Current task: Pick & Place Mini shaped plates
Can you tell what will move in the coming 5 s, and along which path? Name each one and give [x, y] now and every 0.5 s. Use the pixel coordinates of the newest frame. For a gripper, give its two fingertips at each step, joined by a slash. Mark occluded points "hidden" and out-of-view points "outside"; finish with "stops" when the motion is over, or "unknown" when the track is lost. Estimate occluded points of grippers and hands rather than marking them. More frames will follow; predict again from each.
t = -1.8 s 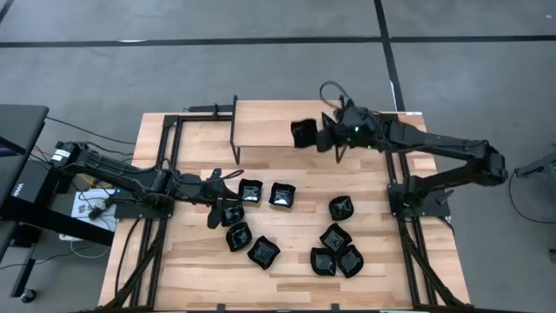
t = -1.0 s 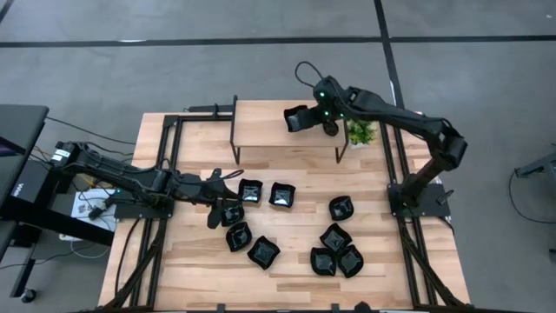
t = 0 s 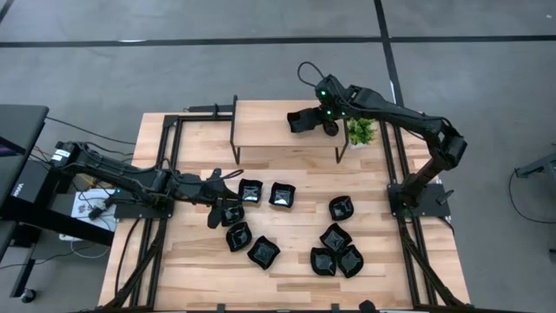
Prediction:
robot's left gripper: [242, 199]/[242, 203] [242, 198]/[242, 202] [244, 193]/[244, 197] [251, 192]/[252, 200] [251, 196]/[251, 205] [251, 198]/[251, 207] [252, 199]/[252, 208] [253, 199]/[253, 206] [253, 202]/[253, 204] [255, 198]/[255, 198] [253, 202]/[253, 209]
robot's right gripper: [311, 118]/[313, 118] [314, 107]/[316, 106] [314, 127]/[316, 125] [328, 168]/[329, 165] [329, 180]/[330, 177] [330, 180]/[330, 176] [329, 180]/[329, 176] [329, 180]/[329, 176] [329, 180]/[329, 176] [329, 180]/[330, 177] [330, 188]/[331, 184]

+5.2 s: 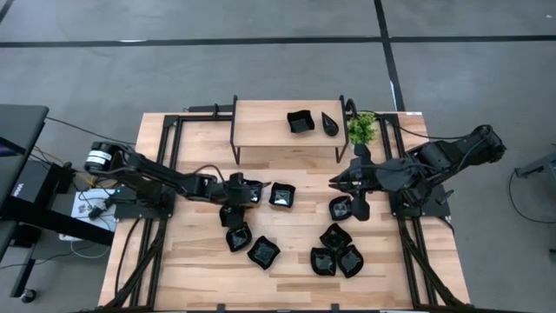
black square mini plate: [250, 191] [250, 192] [250, 192] [251, 190] [251, 189] [253, 198] [252, 202] stops
robot's left gripper: [253, 199]/[253, 208] [252, 201]/[252, 207] [253, 203]/[253, 203] [255, 199]/[255, 199] [250, 203]/[250, 204] [250, 214]/[250, 214] [250, 218]/[249, 218] stops
robot's right gripper: [330, 188]/[331, 184] [331, 188]/[331, 184] [331, 188]/[331, 184] [330, 182]/[331, 178] [309, 172]/[311, 170] [270, 174]/[273, 170] [258, 197]/[262, 186] [258, 203]/[262, 192] [257, 201]/[261, 191] [259, 197]/[260, 194] [259, 197]/[259, 196]

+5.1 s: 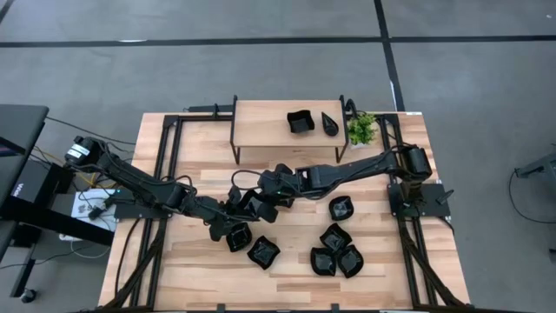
black square mini plate: [252, 203] [253, 204] [255, 204] [260, 197] [268, 175] [296, 118] [295, 122] stops
robot's left gripper: [250, 218]/[249, 219] [250, 215]/[249, 217] [251, 213]/[248, 218] [251, 209]/[249, 214] [243, 191]/[243, 197] [238, 183]/[238, 190] [238, 183]/[239, 189] [238, 183]/[239, 189] [239, 183]/[240, 189] [246, 187]/[247, 193] [246, 189]/[246, 195]
robot's right gripper: [259, 197]/[259, 196] [259, 196]/[259, 196] [259, 195]/[259, 195] [265, 188]/[265, 188] [276, 166]/[276, 166] [308, 112]/[308, 112] [305, 116]/[305, 116] [306, 116]/[309, 116] [295, 149]/[297, 146] [283, 197]/[284, 193] [283, 186]/[284, 182]

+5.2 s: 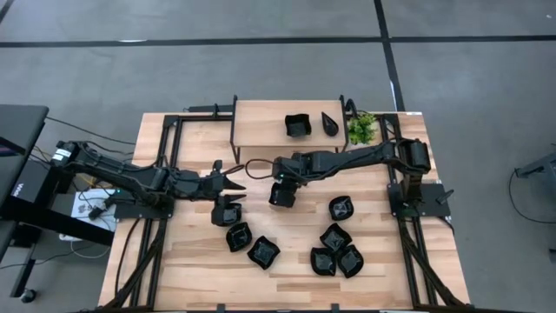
black square mini plate: [282, 195] [282, 195] [282, 195] [282, 195] [282, 195] [282, 195] [281, 196] [281, 191] [291, 154] [296, 132] [298, 123]
robot's right gripper: [281, 187]/[283, 184] [283, 194]/[284, 191] [284, 200]/[285, 196] [286, 221]/[286, 217] [282, 212]/[283, 204] [283, 211]/[284, 205] [283, 209]/[283, 208] [283, 203]/[283, 203] [295, 172]/[295, 172] [302, 133]/[302, 133] [303, 131]/[303, 130]

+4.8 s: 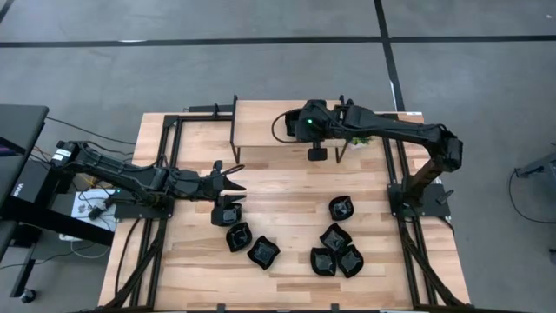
robot's left gripper: [246, 190]/[246, 196] [246, 190]/[246, 196] [241, 212]/[240, 218] [241, 238]/[237, 244] [263, 242]/[257, 254] [264, 255]/[257, 267] [261, 260]/[256, 270] [262, 258]/[257, 266] [261, 260]/[259, 264] [259, 263]/[259, 263] [263, 255]/[262, 255]
robot's right gripper: [303, 132]/[303, 132] [304, 132]/[304, 129] [306, 133]/[307, 129] [326, 167]/[327, 163] [342, 192]/[342, 188] [351, 211]/[351, 206] stops

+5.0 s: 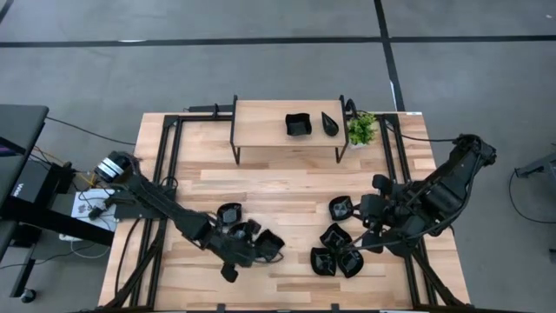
black square mini plate: [268, 245] [274, 212] [279, 184] [279, 175] [280, 167] [279, 164] [278, 165] [278, 165] [279, 164] [286, 149] [301, 116]
robot's left gripper: [263, 255]/[262, 255] [270, 215]/[270, 215] [275, 197]/[274, 197] [275, 189]/[275, 189] [275, 177]/[275, 177] [275, 177]/[275, 177] [275, 178]/[275, 178] [275, 177]/[275, 178] [276, 176]/[275, 178] [273, 165]/[272, 171] [253, 141]/[255, 148]
robot's right gripper: [350, 211]/[351, 207] [340, 193]/[342, 189] [325, 161]/[328, 158] [309, 149]/[312, 146] [305, 154]/[309, 148] [289, 156]/[295, 146] [284, 157]/[289, 150] [286, 156]/[286, 155] [286, 155]/[286, 155] [292, 147]/[292, 147] [310, 110]/[310, 110]

